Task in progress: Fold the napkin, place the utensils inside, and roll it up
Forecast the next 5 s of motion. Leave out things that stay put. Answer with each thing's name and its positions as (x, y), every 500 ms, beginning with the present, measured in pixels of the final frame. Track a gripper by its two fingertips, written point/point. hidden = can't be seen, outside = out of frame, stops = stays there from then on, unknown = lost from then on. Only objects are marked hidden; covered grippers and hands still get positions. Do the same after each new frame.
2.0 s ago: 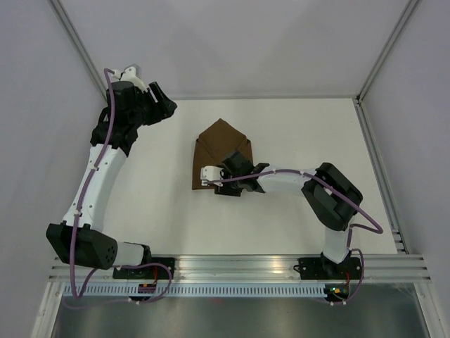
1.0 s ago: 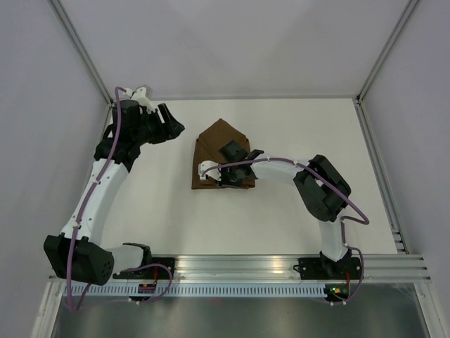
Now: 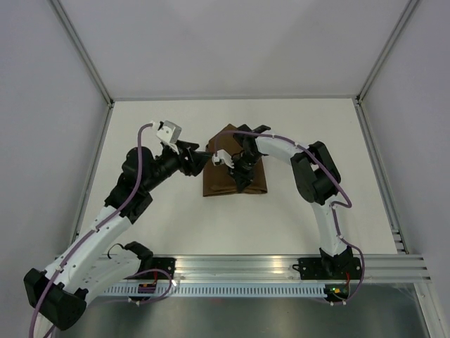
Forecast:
brown napkin: (233, 164) (237, 165) (240, 165) stops
robot's left gripper: (200, 144)/(212, 152) (226, 164)/(236, 178) (232, 179)/(239, 195) (237, 185)/(242, 201) (240, 181)/(245, 196) (246, 190)/(247, 192) (248, 191)/(248, 192) (248, 190)/(248, 190) (247, 188)/(247, 189) (249, 189)/(249, 189) (248, 192)/(249, 192)
robot's right gripper: (239, 191)/(239, 188) (241, 191)/(241, 189) (244, 192)/(244, 190) (246, 193)/(246, 191) (246, 193)/(247, 191) (249, 192)/(249, 191) (253, 192)/(254, 186) (261, 177)/(264, 170) (271, 175)/(277, 165) (256, 193)/(258, 179) (252, 196)/(253, 182)

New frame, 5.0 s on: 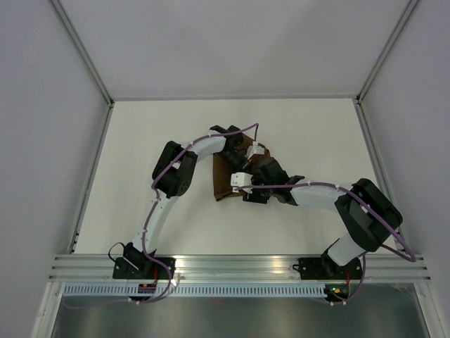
brown napkin: (243, 166) (243, 165) (245, 165) (246, 165) (248, 165) (249, 165) (250, 165) (251, 165) (252, 166) (255, 168) (257, 170)
robot's left gripper: (248, 192)/(249, 193) (246, 190)/(247, 191) (243, 174)/(246, 175) (222, 149)/(228, 151) (227, 156)/(236, 164) (247, 184)/(252, 195) (249, 186)/(252, 198) (251, 184)/(252, 192) (254, 190)/(254, 192) (256, 190)/(257, 192) (260, 194)/(260, 196)
robot's right gripper: (252, 196)/(253, 182) (251, 193)/(251, 189) (253, 191)/(253, 189) (255, 190)/(255, 188) (256, 189)/(256, 189) (257, 190)/(257, 189) (257, 190)/(257, 190) (257, 190)/(257, 190) (258, 191)/(258, 190) (260, 185)/(262, 183) (268, 165)/(272, 161)

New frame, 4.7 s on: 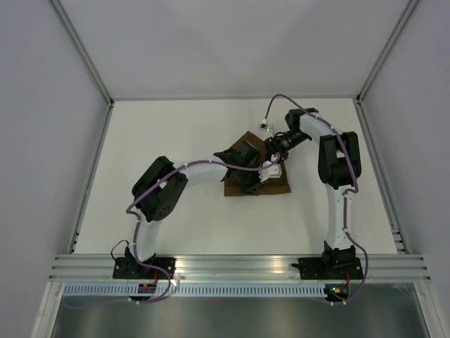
brown napkin: (256, 169) (257, 170) (256, 176) (255, 178) (254, 178) (253, 177) (253, 176) (254, 176) (255, 176) stops
robot's left gripper: (259, 193)/(259, 195) (259, 195)/(259, 196) (258, 200)/(258, 201) (258, 202)/(258, 202) (257, 202)/(258, 202) (248, 188)/(251, 190) (229, 156)/(235, 160) (243, 170)/(249, 179) (256, 189)/(259, 199) (258, 194)/(259, 198) (260, 194)/(261, 198)
robot's right gripper: (263, 171)/(266, 168) (272, 169)/(277, 163) (267, 193)/(271, 180) (262, 206)/(263, 192) (261, 202)/(261, 199) (259, 201)/(259, 199) (259, 200)/(259, 198) (259, 199)/(259, 198) (261, 199)/(261, 199) (262, 199)/(262, 199) (264, 198)/(265, 197)

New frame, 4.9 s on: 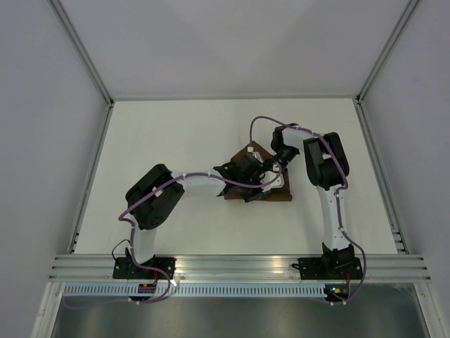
brown napkin: (258, 177) (258, 175) (257, 176) (257, 177) (256, 178) (256, 178) (257, 179) (261, 183) (263, 185) stops
robot's left gripper: (260, 194)/(261, 198) (260, 193)/(261, 197) (260, 193)/(261, 194) (259, 197)/(260, 198) (259, 197)/(260, 198) (247, 179)/(250, 181) (228, 160)/(234, 164) (249, 182)/(255, 192) (256, 193)/(259, 204) (262, 199)/(263, 205) (264, 198)/(264, 203)
robot's right gripper: (263, 199)/(265, 197) (269, 178)/(272, 173) (275, 184)/(280, 171) (261, 202)/(263, 187) (261, 200)/(261, 195) (260, 199)/(261, 195) (261, 197)/(261, 195) (263, 201)/(263, 200) (265, 204)/(265, 203) (267, 203)/(267, 203) (268, 200)/(269, 197)

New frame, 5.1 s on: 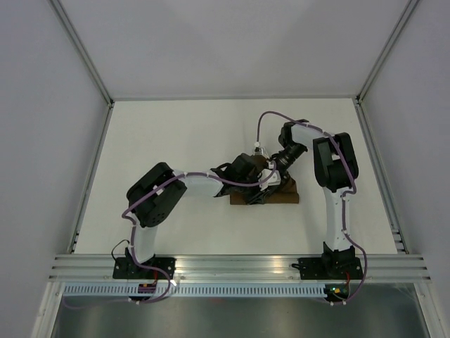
brown napkin: (264, 184) (263, 184) (261, 185) (259, 187) (257, 188) (255, 186) (255, 183) (255, 182) (256, 182) (257, 182) (261, 182)
robot's left gripper: (263, 198)/(264, 202) (263, 198)/(264, 200) (261, 201)/(262, 202) (259, 203)/(260, 204) (255, 195)/(257, 197) (234, 159)/(241, 164) (225, 158)/(234, 165) (254, 188)/(258, 200) (255, 189)/(259, 200) (258, 192)/(258, 195) (263, 191)/(263, 194)
robot's right gripper: (268, 195)/(270, 191) (282, 170)/(287, 160) (269, 205)/(273, 187) (264, 204)/(265, 197) (263, 205)/(264, 199) (262, 200)/(262, 196) (260, 197)/(261, 194) (261, 195)/(261, 194) (261, 195)/(261, 194) (261, 197)/(263, 193) (270, 173)/(274, 165)

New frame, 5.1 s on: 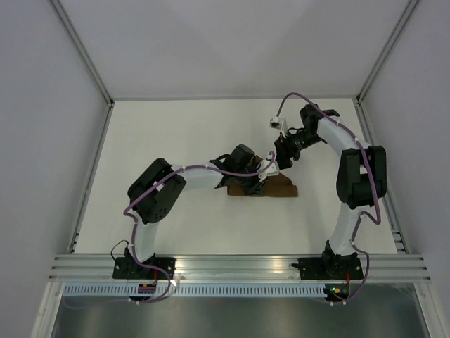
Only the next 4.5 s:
brown napkin: (262, 182) (262, 182) (260, 186) (259, 188) (260, 191) (261, 189) (262, 189) (262, 189) (264, 189) (268, 190)
robot's left gripper: (263, 191)/(263, 193) (263, 191)/(263, 192) (261, 198)/(262, 199) (258, 196)/(260, 198) (241, 162)/(247, 166) (234, 172)/(242, 180) (256, 188)/(260, 200) (259, 189)/(262, 198) (262, 189)/(264, 195) (264, 189)/(265, 193)
robot's right gripper: (273, 170)/(277, 162) (275, 195)/(280, 179) (264, 204)/(266, 190) (264, 202)/(264, 197) (265, 200)/(265, 196) (265, 196)/(266, 195) (265, 196)/(265, 195) (265, 196)/(265, 195) (266, 196)/(268, 193) (270, 183)/(275, 172)

